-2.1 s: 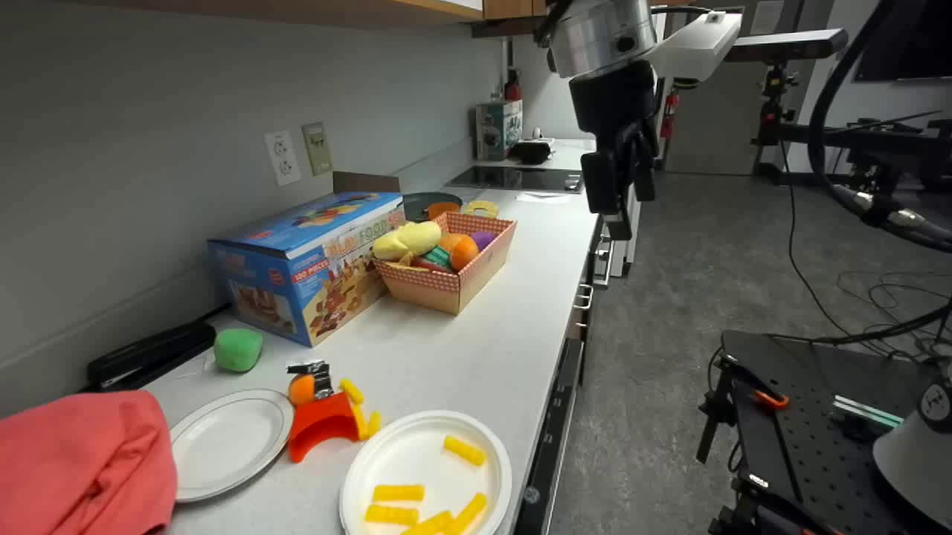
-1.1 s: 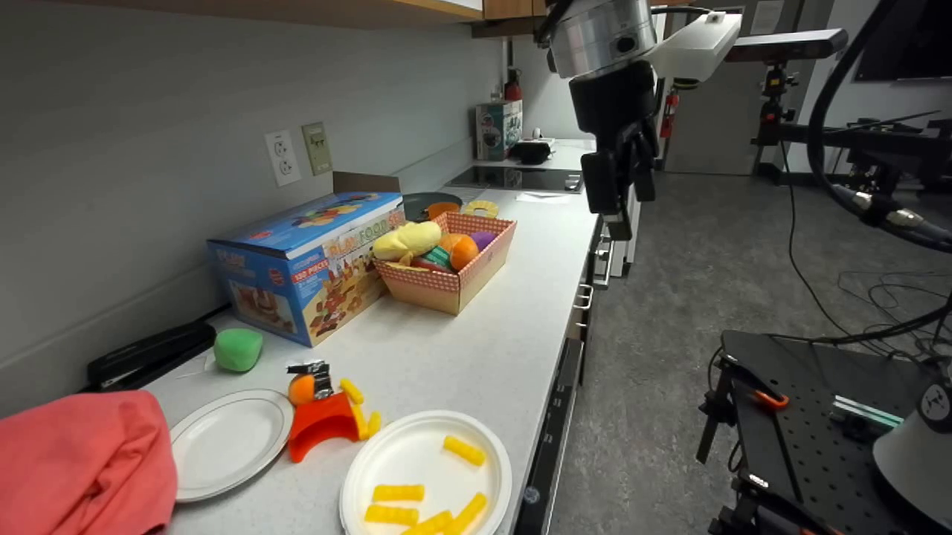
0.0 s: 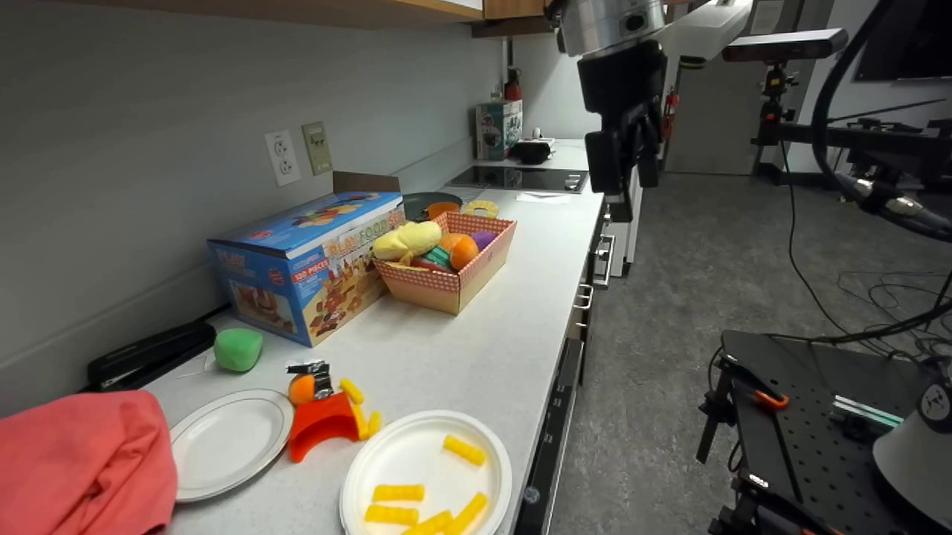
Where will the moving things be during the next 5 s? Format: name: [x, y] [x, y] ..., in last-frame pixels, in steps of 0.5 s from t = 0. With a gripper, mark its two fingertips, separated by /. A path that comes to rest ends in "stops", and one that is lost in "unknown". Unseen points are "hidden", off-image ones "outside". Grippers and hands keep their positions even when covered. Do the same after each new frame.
black robot gripper: [620, 220]/[649, 186] [651, 150]/[687, 131] [656, 118]/[696, 109] [646, 60]/[693, 65] [663, 0]/[712, 19] outside outside outside outside outside outside

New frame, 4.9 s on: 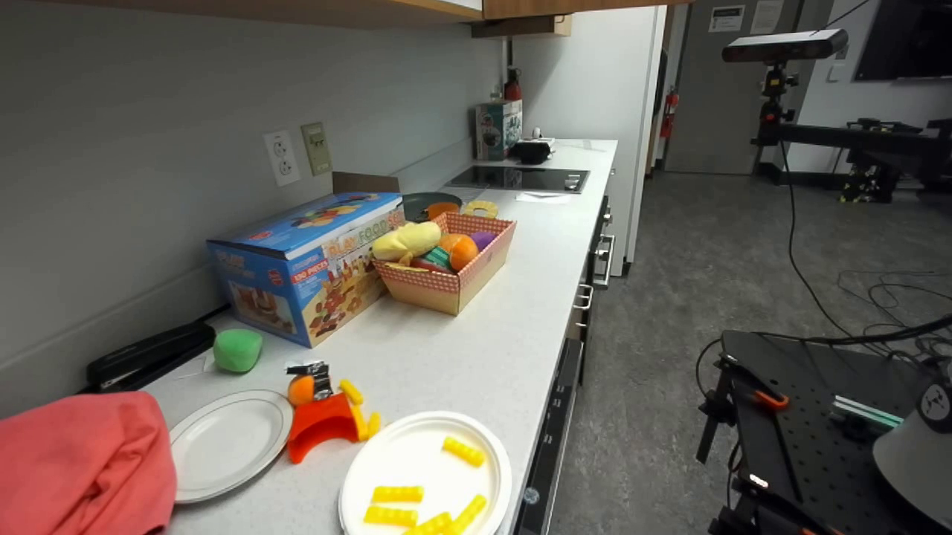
wooden cabinet door: [573, 6] [573, 6] [573, 6] [571, 6] [565, 6] [546, 6] [519, 6] [506, 6] [501, 6] stops

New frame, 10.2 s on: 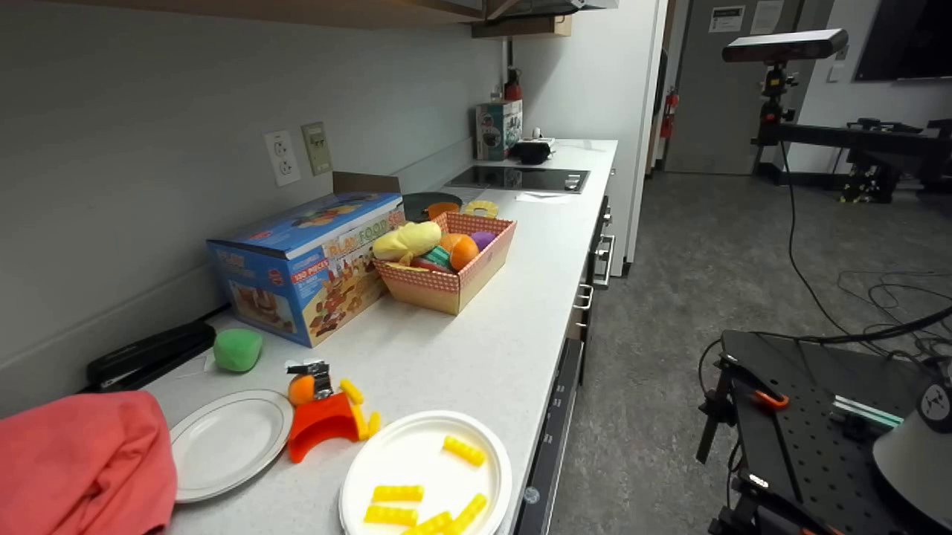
wooden cabinet door: [497, 6] [497, 6] [497, 6] [497, 6] [497, 6] [497, 6] [497, 6] [497, 6] [496, 6] [485, 6] [469, 6]

